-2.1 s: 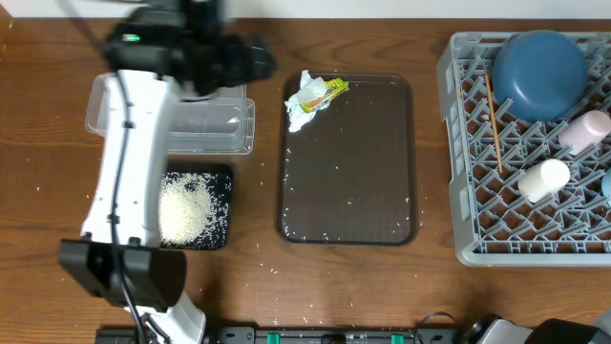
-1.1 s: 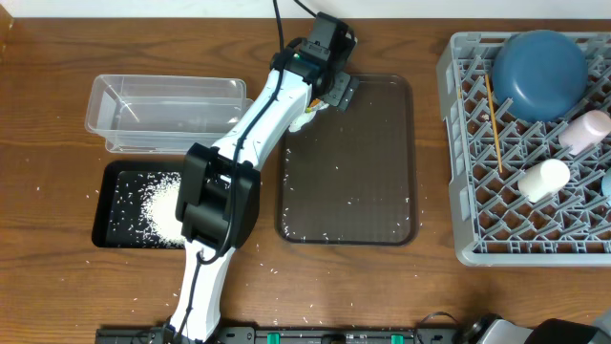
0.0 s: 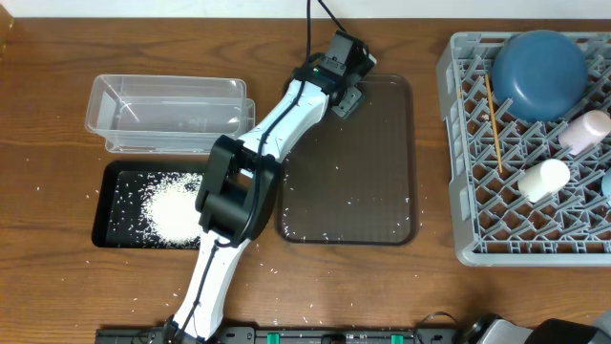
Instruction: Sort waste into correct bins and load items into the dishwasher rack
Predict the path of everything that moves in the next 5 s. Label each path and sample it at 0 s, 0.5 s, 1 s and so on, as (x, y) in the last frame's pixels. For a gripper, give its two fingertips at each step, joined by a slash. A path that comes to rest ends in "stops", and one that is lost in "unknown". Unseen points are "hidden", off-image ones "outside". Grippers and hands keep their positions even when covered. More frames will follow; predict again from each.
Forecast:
yellow snack wrapper: hidden hidden hidden hidden hidden (206, 82) (208, 113) (211, 119) stops
crumpled white napkin: hidden hidden hidden hidden hidden (308, 107) (308, 107) (308, 107) (308, 107) (295, 98) (262, 76)
left gripper: (321, 83)/(339, 109) (323, 85)/(337, 105) (326, 87)/(335, 100) (290, 80)/(297, 89) (243, 71)/(251, 76) (195, 69)/(202, 70) (165, 73)/(189, 76) (247, 48)/(265, 73) (283, 66)/(303, 90) (281, 77)/(301, 94) (248, 58)/(262, 70)

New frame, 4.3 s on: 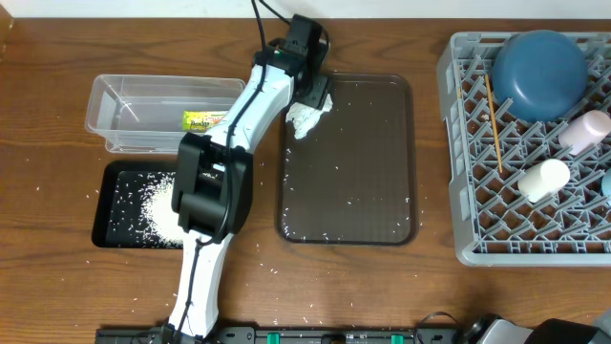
crumpled white napkin: (308, 107) (275, 85) (242, 63) (195, 67) (174, 107) (174, 119) stops
left gripper: (294, 84)/(317, 103) (261, 66)/(278, 80) (228, 47)/(239, 56) (176, 52)/(186, 60) (126, 85)/(146, 104) (126, 94)/(151, 122) (118, 117)/(151, 148) (127, 163)/(160, 195) (136, 191)/(166, 226) (144, 194)/(181, 225) (158, 196)/(206, 218)

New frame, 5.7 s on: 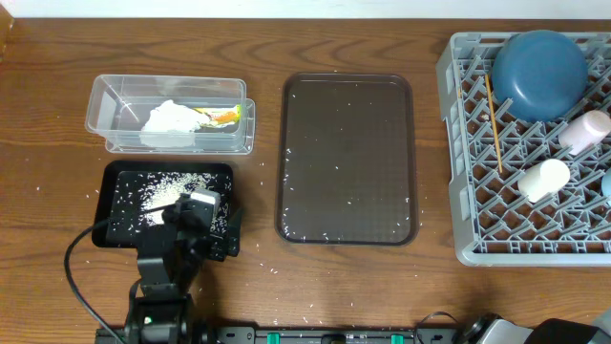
left gripper: (178, 199)/(241, 207) (179, 195)/(236, 203) (180, 191)/(232, 199) (173, 190)/(225, 197) (169, 189)/(221, 196) stops

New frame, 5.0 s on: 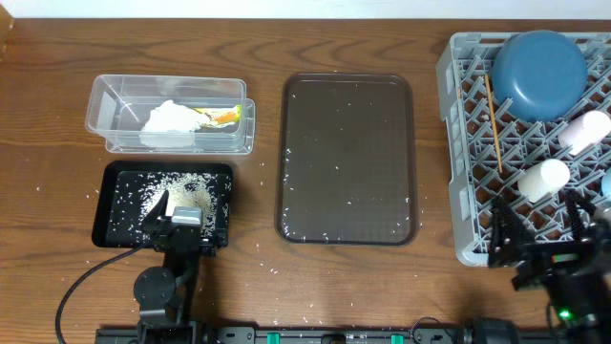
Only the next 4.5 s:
right gripper: (496, 196)/(570, 190) (459, 202)/(524, 189) (446, 200)/(505, 190) (450, 192)/(506, 191) stops

